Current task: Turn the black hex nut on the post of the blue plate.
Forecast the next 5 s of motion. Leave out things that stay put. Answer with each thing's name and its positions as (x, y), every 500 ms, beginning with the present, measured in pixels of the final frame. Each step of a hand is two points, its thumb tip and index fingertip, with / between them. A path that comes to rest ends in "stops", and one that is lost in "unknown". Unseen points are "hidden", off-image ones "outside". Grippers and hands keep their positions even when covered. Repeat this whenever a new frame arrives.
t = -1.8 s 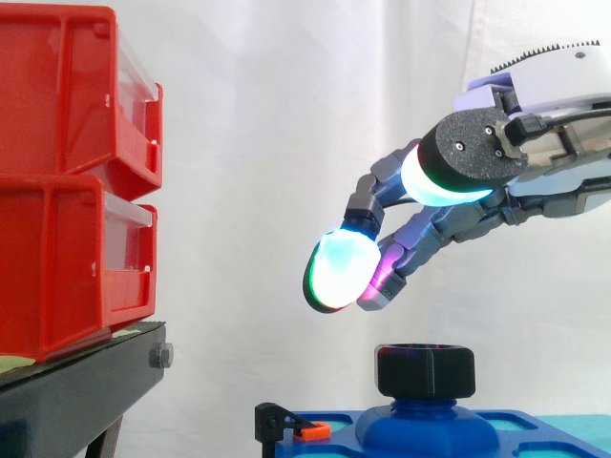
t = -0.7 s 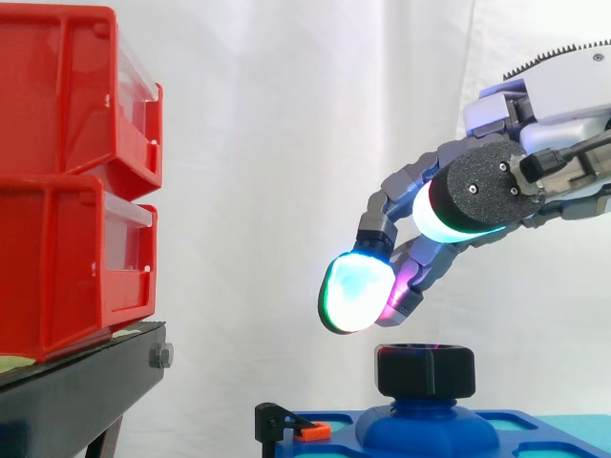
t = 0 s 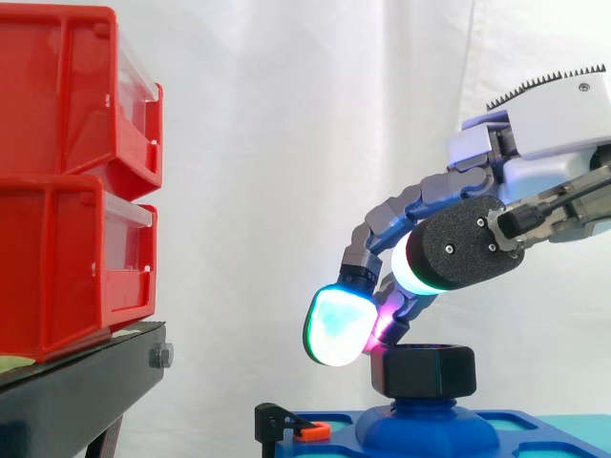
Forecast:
five-fingered robot hand: (402, 273)/(329, 361) (409, 268)/(324, 360) (418, 281)/(332, 370) (429, 293)/(339, 378) (433, 302)/(352, 382) (417, 241)/(339, 331) (396, 210)/(318, 307) (390, 242)/(310, 340) (405, 265)/(324, 361) (418, 284)/(338, 375) (423, 289)/(351, 377)

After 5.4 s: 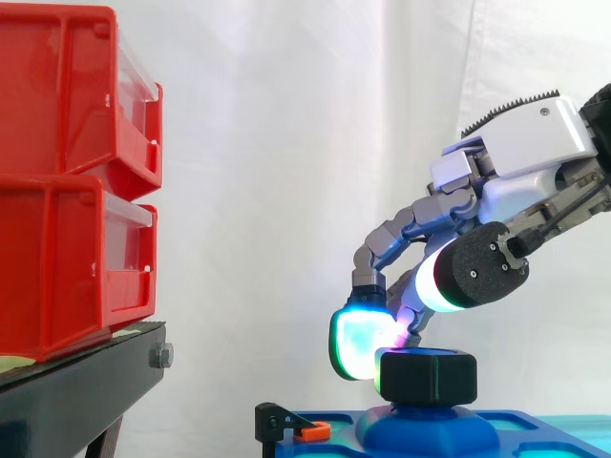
five-fingered robot hand: (426, 290)/(361, 376) (406, 249)/(336, 337) (405, 256)/(332, 345) (404, 263)/(328, 354) (404, 270)/(325, 363) (413, 279)/(335, 369) (421, 288)/(344, 375) (416, 273)/(338, 360) (401, 240)/(320, 331) (408, 251)/(326, 339) (421, 272)/(337, 356)

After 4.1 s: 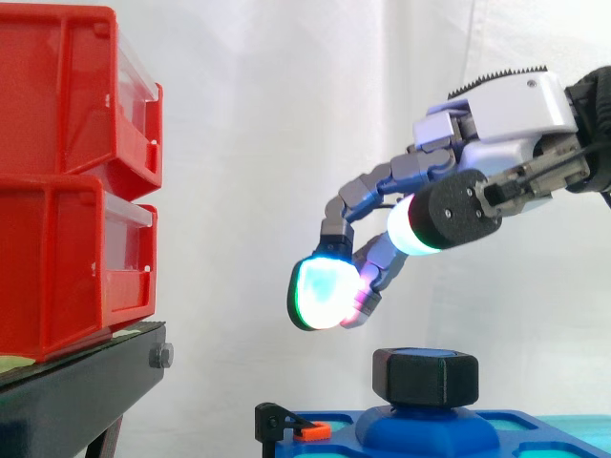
five-fingered robot hand: (398, 234)/(317, 325) (411, 255)/(328, 343) (424, 276)/(339, 360) (436, 297)/(350, 377) (439, 284)/(359, 367) (428, 271)/(351, 357) (407, 258)/(331, 346) (416, 285)/(337, 369) (433, 307)/(343, 383) (449, 323)/(367, 396) (443, 290)/(366, 369)

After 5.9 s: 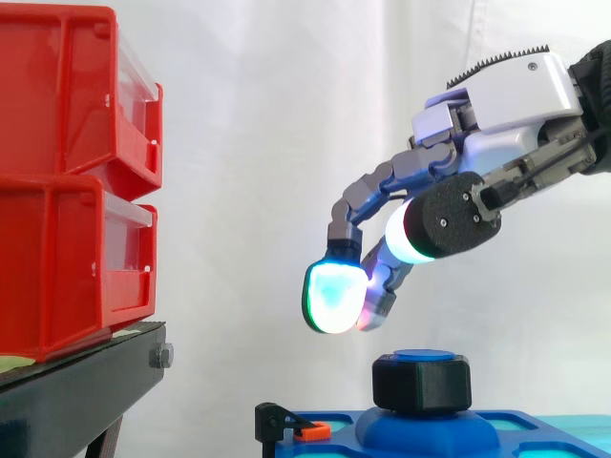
five-fingered robot hand: (396, 242)/(331, 328) (399, 267)/(331, 354) (421, 288)/(332, 365) (441, 317)/(323, 375) (448, 332)/(317, 380) (452, 314)/(333, 373) (458, 285)/(361, 359) (460, 259)/(380, 344) (430, 224)/(347, 316) (410, 246)/(314, 331) (415, 284)/(329, 381)

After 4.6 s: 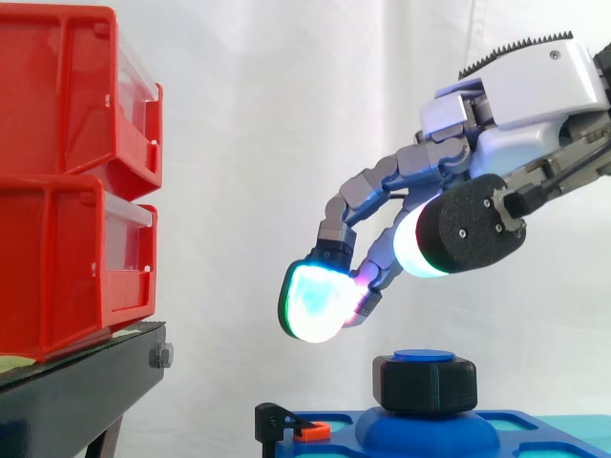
five-fingered robot hand: (407, 254)/(308, 337) (417, 291)/(334, 392) (421, 301)/(338, 394) (426, 306)/(341, 392) (415, 268)/(338, 360) (392, 242)/(317, 340) (386, 263)/(315, 362) (394, 286)/(328, 385) (411, 306)/(344, 401) (415, 313)/(348, 396) (408, 295)/(345, 382)

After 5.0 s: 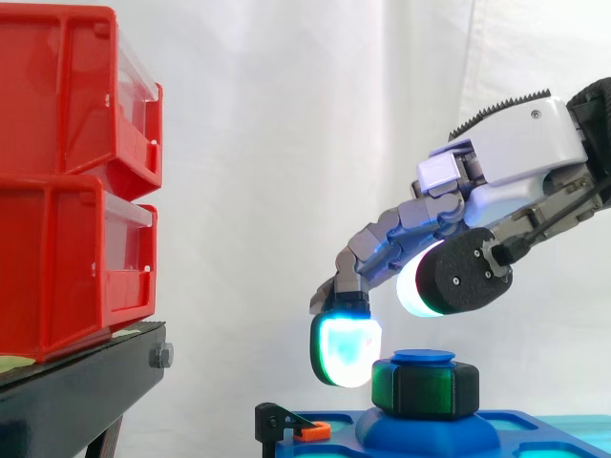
five-fingered robot hand: (408, 295)/(345, 382) (394, 277)/(330, 371) (387, 270)/(322, 370) (406, 303)/(342, 398) (412, 308)/(348, 396) (411, 299)/(347, 384) (384, 254)/(322, 347) (388, 298)/(318, 378) (433, 366)/(325, 392) (471, 425)/(332, 406) (473, 435)/(341, 415)

